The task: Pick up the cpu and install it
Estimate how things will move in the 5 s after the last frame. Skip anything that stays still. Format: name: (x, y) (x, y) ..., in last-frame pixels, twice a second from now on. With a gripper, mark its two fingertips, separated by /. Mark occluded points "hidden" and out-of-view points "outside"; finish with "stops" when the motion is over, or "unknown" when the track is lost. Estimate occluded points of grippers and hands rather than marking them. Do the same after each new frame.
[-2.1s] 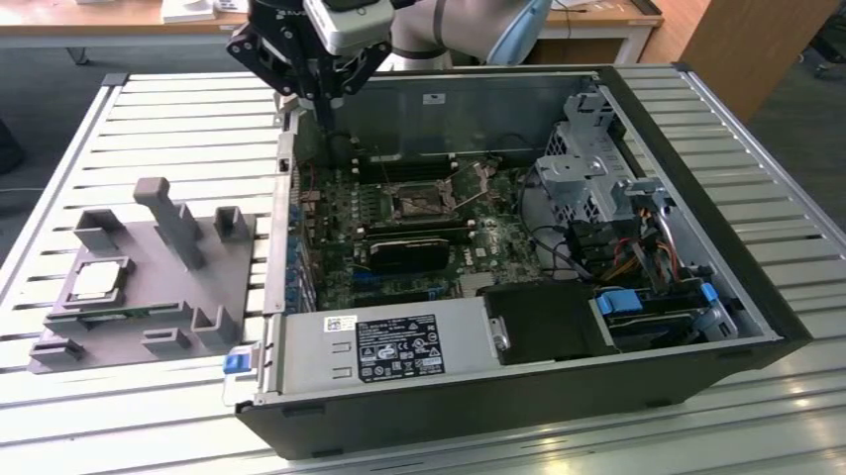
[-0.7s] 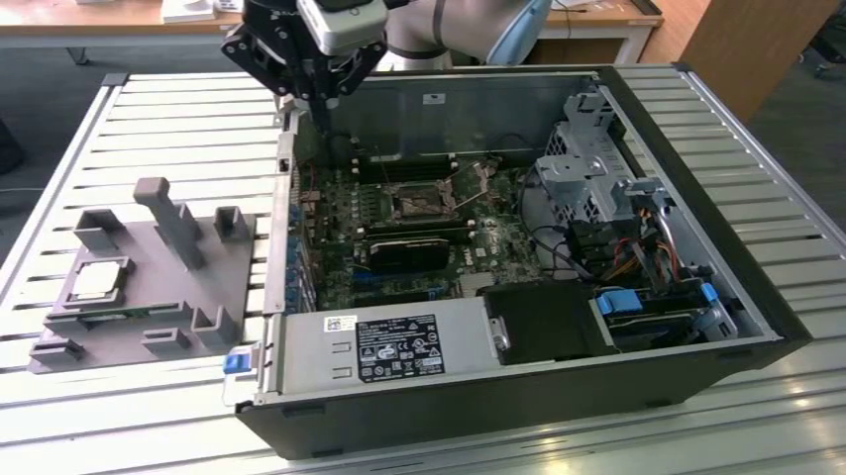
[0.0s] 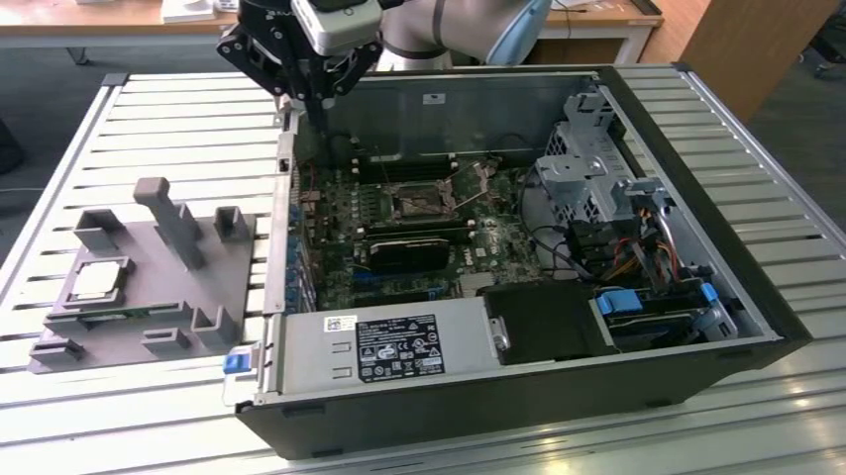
gripper: (326, 148)/(325, 148) (324, 148)/(323, 148) (322, 148)/(321, 148) (321, 148)/(320, 148) (319, 148)/(318, 148) (318, 149)/(317, 149) (316, 149)/(316, 149) (313, 149)/(313, 149) (309, 149)/(309, 149) (306, 150)/(305, 150) (302, 150)/(302, 150)

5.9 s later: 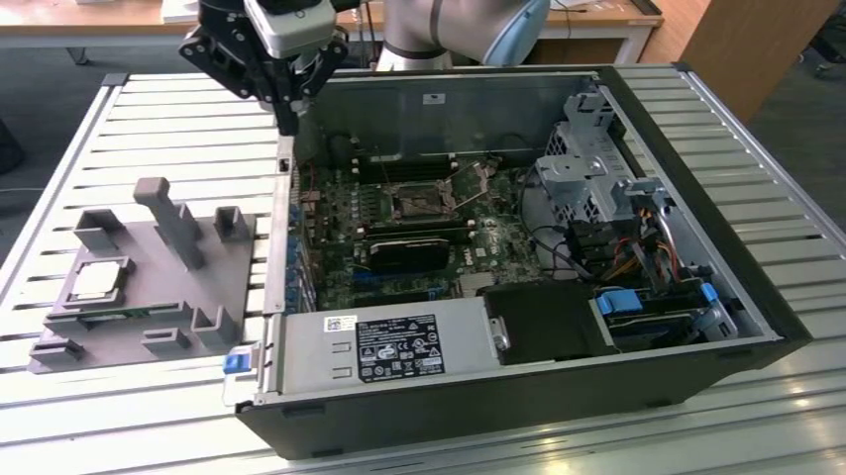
gripper: (298, 151)/(298, 151) (296, 151)/(295, 151) (294, 151)/(293, 151) (292, 152)/(291, 152) (290, 152)/(289, 152) (288, 152)/(287, 152) (286, 152)/(285, 152) (284, 152)/(284, 152) stops

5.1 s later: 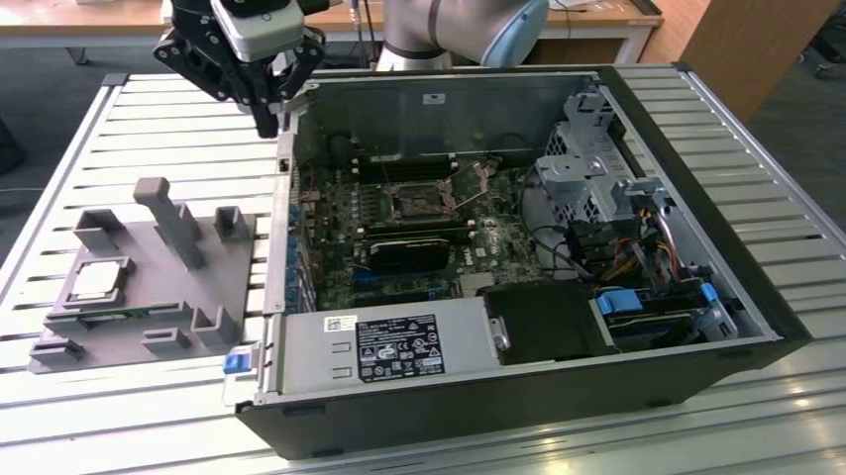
gripper: (279, 153)/(278, 153) (277, 153)/(277, 153) (276, 154)/(275, 154) (274, 154)/(274, 154) (270, 154)/(269, 154) (265, 155)/(265, 155) (262, 155)/(261, 155) (259, 156)/(258, 156) (256, 156)/(255, 156) stops

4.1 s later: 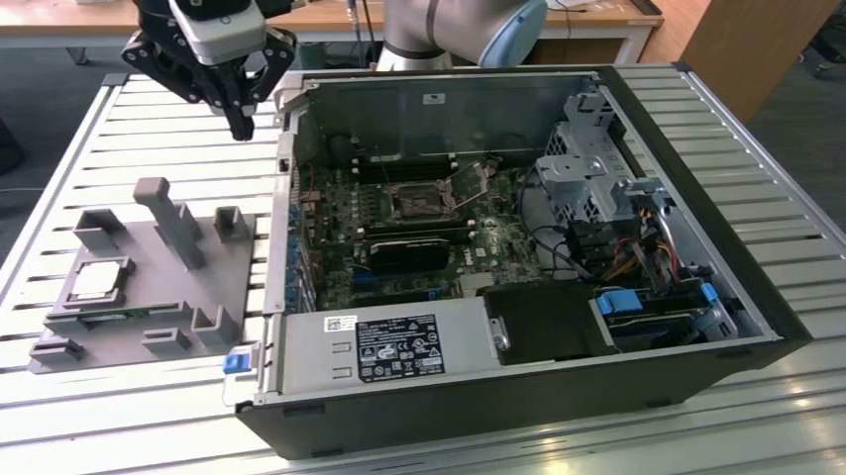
gripper: (255, 156)/(255, 156) (252, 156)/(252, 156) (249, 157)/(248, 157) (246, 157)/(245, 157) (242, 158)/(242, 158) (239, 158)/(239, 158) (236, 158)/(235, 158) (233, 159)/(232, 159) (230, 159)/(229, 159) stops

